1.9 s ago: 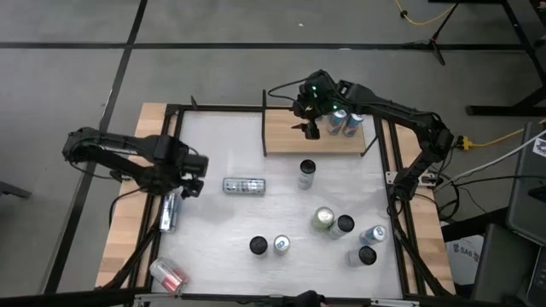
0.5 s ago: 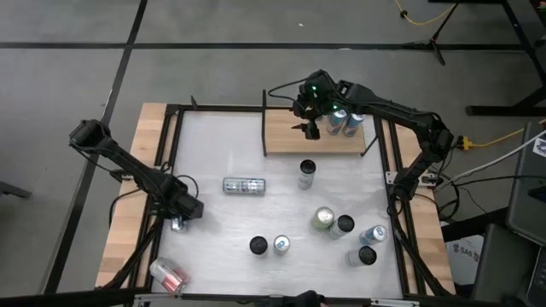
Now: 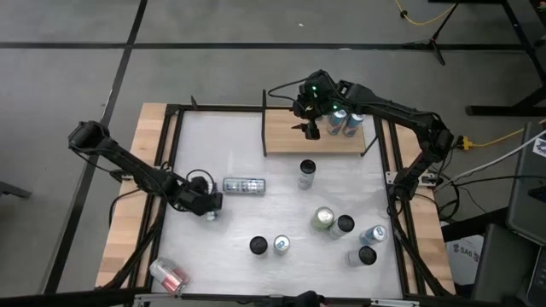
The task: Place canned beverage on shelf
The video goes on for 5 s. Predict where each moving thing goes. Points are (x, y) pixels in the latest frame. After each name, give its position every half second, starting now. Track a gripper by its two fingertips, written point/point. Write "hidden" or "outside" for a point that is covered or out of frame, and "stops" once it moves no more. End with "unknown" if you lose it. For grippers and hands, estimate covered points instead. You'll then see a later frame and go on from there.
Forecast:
blue and silver can: (212, 203) (236, 194) (247, 163) (250, 162) (259, 163) (272, 165) (280, 166) (280, 166) (281, 165) stops
silver can with blue markings: (244, 186) (244, 186) (244, 187) (244, 190) (244, 196) (243, 202) (242, 210) (241, 220) (240, 228) stops
robot's left gripper: (212, 208)/(220, 207) (241, 197)/(246, 200) (254, 165)/(256, 172) (256, 160)/(257, 168) (273, 165)/(273, 173) (285, 169)/(285, 176) (287, 169)/(285, 177) (287, 167)/(286, 176) (288, 165)/(286, 175) stops
robot's right gripper: (292, 128)/(290, 112) (291, 131)/(288, 116) (289, 144)/(281, 130) (289, 143)/(281, 128) (290, 146)/(280, 127) (289, 160)/(276, 141) (288, 168)/(275, 148) (286, 169)/(274, 149) (286, 173)/(273, 153) (283, 166)/(276, 154) (283, 163)/(278, 150)

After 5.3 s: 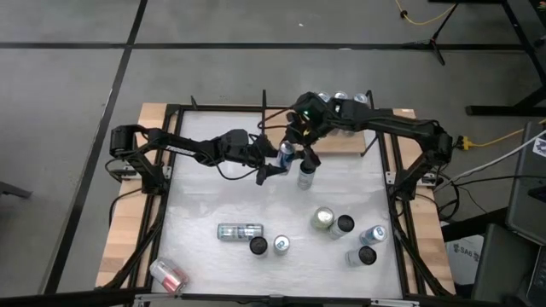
blue and silver can: (285, 159) (296, 145) (307, 129) (314, 118) stops
robot's right gripper: (287, 157)/(282, 144) (298, 145)/(295, 131) (308, 127)/(308, 114) (310, 119)/(313, 107) (311, 120)/(315, 109) (314, 119)/(318, 108) (315, 119)/(320, 108) (315, 119)/(320, 108) (315, 122)/(322, 107) (316, 121)/(323, 105) (314, 114)/(321, 97)

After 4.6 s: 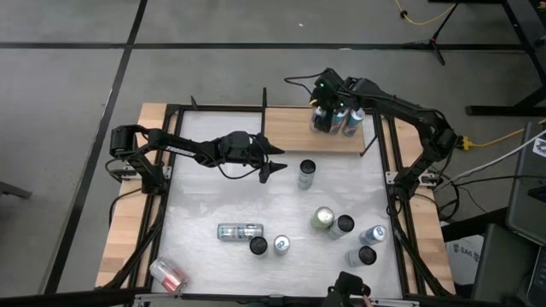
robot's left gripper: (284, 153)/(287, 165) (284, 153)/(287, 165) (284, 153)/(287, 165) (277, 152)/(280, 165) (261, 152)/(263, 167) (257, 159)/(260, 174) (257, 163)/(260, 178) (257, 168)/(259, 183) stops
robot's right gripper: (316, 120)/(323, 103) (311, 116)/(318, 99) (301, 134)/(302, 118) (295, 158)/(293, 139) (295, 169)/(292, 149) (296, 171)/(292, 151) (295, 172)/(293, 150) (300, 168)/(308, 150) (302, 172)/(313, 154) (302, 178)/(313, 160) (300, 181)/(310, 164)

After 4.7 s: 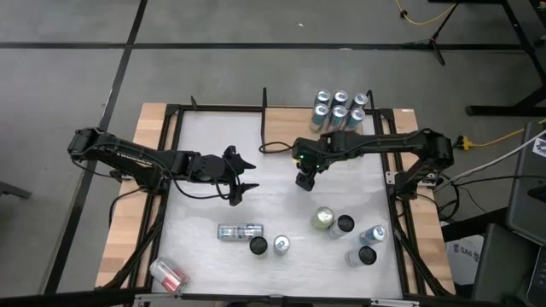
clear bottle with black cap: (306, 175) (306, 174) (306, 174) (310, 171) (322, 163) (336, 157) (350, 149) (353, 143) (350, 141) (352, 140) (358, 140)
robot's left gripper: (256, 168)/(259, 184) (256, 167)/(259, 183) (256, 167)/(259, 183) (256, 167)/(259, 183) (256, 167)/(259, 183) (257, 164)/(261, 180) (257, 158)/(262, 173) (257, 157)/(262, 172) (256, 151)/(262, 165) stops
robot's right gripper: (300, 180)/(309, 163) (300, 181)/(310, 163) (302, 177)/(308, 166) (295, 172)/(299, 159) (311, 161)/(312, 147) (336, 160)/(336, 146) (352, 151)/(353, 138) (350, 145)/(352, 132) (346, 144)/(347, 132) (349, 142)/(351, 130) (357, 140)/(360, 129)

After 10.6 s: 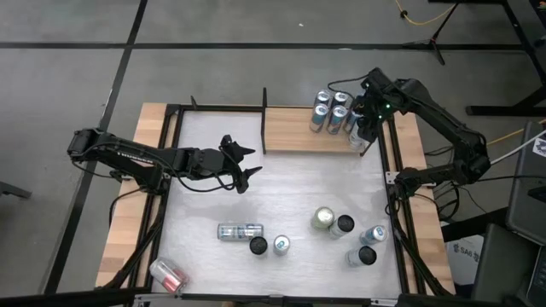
robot's right gripper: (358, 134)/(364, 117) (350, 132)/(356, 116) (338, 165)/(339, 147) (327, 191)/(324, 170) (329, 215)/(330, 191) (335, 231)/(340, 208) (339, 231)/(348, 209) (337, 235)/(345, 215) (338, 231)/(344, 216) (337, 233)/(342, 218) (343, 224)/(345, 208)

